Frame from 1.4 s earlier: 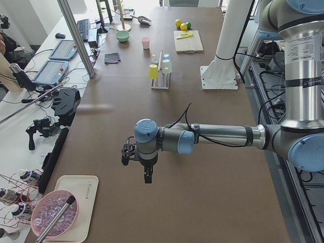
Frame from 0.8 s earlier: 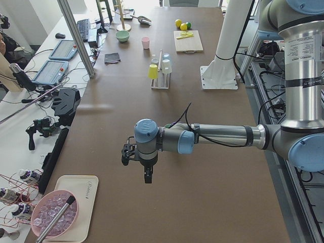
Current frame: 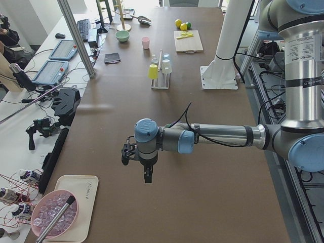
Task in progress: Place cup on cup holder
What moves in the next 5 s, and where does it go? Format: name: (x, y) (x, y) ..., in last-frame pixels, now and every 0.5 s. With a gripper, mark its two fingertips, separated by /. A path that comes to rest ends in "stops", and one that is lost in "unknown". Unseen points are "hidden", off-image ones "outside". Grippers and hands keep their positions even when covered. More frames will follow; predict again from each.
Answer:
robot's left gripper: (149, 180)/(150, 163) (149, 180)/(150, 163) (147, 176)/(149, 159) (141, 159)/(144, 144) (133, 141)/(137, 128) (136, 138)/(141, 127) (140, 134)/(144, 123) (147, 135)/(150, 124) (152, 138)/(154, 127) (156, 139)/(158, 128) (160, 140)/(161, 129)
robot's right gripper: (160, 6)/(161, 2) (159, 5)/(160, 1) (155, 7)/(155, 4) (153, 16)/(152, 12) (152, 20)/(149, 16) (152, 26)/(147, 21) (147, 32)/(141, 28) (144, 38)/(137, 34) (147, 44)/(138, 40) (148, 45)/(140, 42) (150, 47)/(141, 44)

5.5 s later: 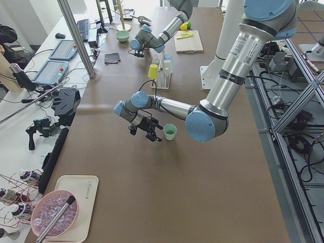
green cup: (170, 132) (170, 132) (170, 132) (170, 132) (170, 132) (170, 132) (170, 132) (170, 131) (170, 131) (171, 129) (163, 129)
pink cup: (146, 43) (146, 43) (146, 42) (146, 40) (145, 37) (145, 34) (146, 29) (146, 24) (146, 19) (142, 18) (142, 17)
robot's left gripper: (161, 141)/(163, 130) (163, 142)/(164, 131) (164, 141)/(164, 130) (164, 141)/(165, 130) (167, 141)/(168, 130) (169, 141)/(169, 130) (171, 141)/(171, 129) (171, 141)/(171, 130) (171, 140)/(171, 130) (172, 138)/(172, 130) (171, 133)/(171, 125)
robot's right gripper: (150, 46)/(141, 45) (148, 45)/(139, 43) (148, 44)/(140, 43) (149, 44)/(140, 43) (148, 43)/(140, 42) (148, 37)/(141, 36) (148, 28)/(141, 26) (149, 22)/(143, 20) (151, 23)/(145, 22) (146, 23)/(139, 21) (145, 21)/(137, 20)

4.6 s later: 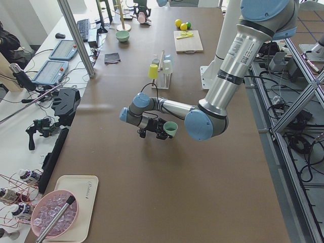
green cup: (171, 129) (162, 129) (154, 128) (145, 126) (134, 121) (124, 116) (124, 106) (129, 96) (135, 83) (147, 66) (158, 61)
pink cup: (142, 18) (142, 17) (143, 16) (145, 17) (148, 24) (152, 31) (153, 36) (152, 39) (152, 43) (154, 49) (154, 50)
robot's left gripper: (173, 137)/(172, 129) (170, 133)/(171, 125) (158, 135)/(162, 127) (139, 135)/(146, 130) (121, 127)/(131, 124) (113, 120)/(121, 117) (110, 106)/(117, 101) (116, 94)/(123, 89) (129, 82)/(137, 78) (141, 66)/(148, 60) (153, 55)/(160, 50)
robot's right gripper: (146, 23)/(139, 21) (145, 21)/(137, 19) (144, 17)/(137, 15) (148, 22)/(140, 20) (155, 31)/(147, 30) (155, 34)/(148, 33) (153, 37)/(146, 36) (154, 41)/(146, 39) (153, 46)/(146, 44) (156, 51)/(148, 49) (155, 52)/(148, 50)

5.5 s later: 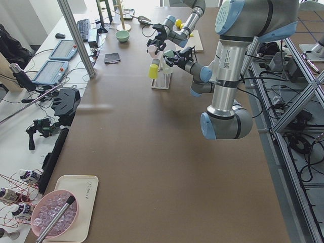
green cup: (169, 58) (169, 59) (169, 61) (167, 61) (165, 61) (164, 62) (164, 63) (164, 64) (165, 68) (167, 72) (168, 74)
pink cup: (153, 51) (154, 52) (155, 53) (155, 53) (156, 54) (156, 55) (155, 56) stops
robot's left gripper: (163, 56)/(170, 52) (165, 57)/(171, 53) (164, 60)/(170, 56) (162, 59)/(168, 55) (159, 60)/(165, 56) (158, 60)/(164, 56) (158, 61)/(164, 57) (158, 64)/(164, 60) (158, 68)/(166, 62) (156, 61)/(164, 55) (142, 49)/(151, 44)
robot's right gripper: (155, 54)/(147, 52) (155, 55)/(148, 53) (157, 56)/(149, 54) (157, 56)/(150, 54) (157, 56)/(150, 54) (159, 55)/(149, 53) (159, 54)/(149, 52) (157, 52)/(147, 49) (155, 42)/(145, 41) (153, 31)/(147, 30) (153, 23)/(151, 18)

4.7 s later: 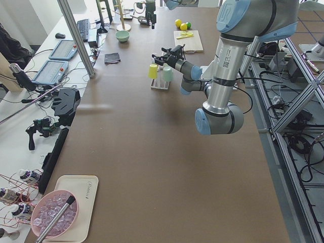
robot's left gripper: (152, 55)/(161, 49) (137, 48)/(146, 44) (123, 65)/(132, 58) (121, 93)/(128, 85) (126, 125)/(130, 116) (137, 156)/(139, 143) (155, 195)/(155, 177) (157, 200)/(156, 180) (155, 189)/(151, 170) (159, 189)/(155, 170) (155, 187)/(152, 169)
robot's right gripper: (153, 29)/(149, 26) (153, 17)/(153, 11) (160, 8)/(160, 1) (163, 6)/(163, 1) (163, 8)/(162, 3) (160, 4)/outside stops

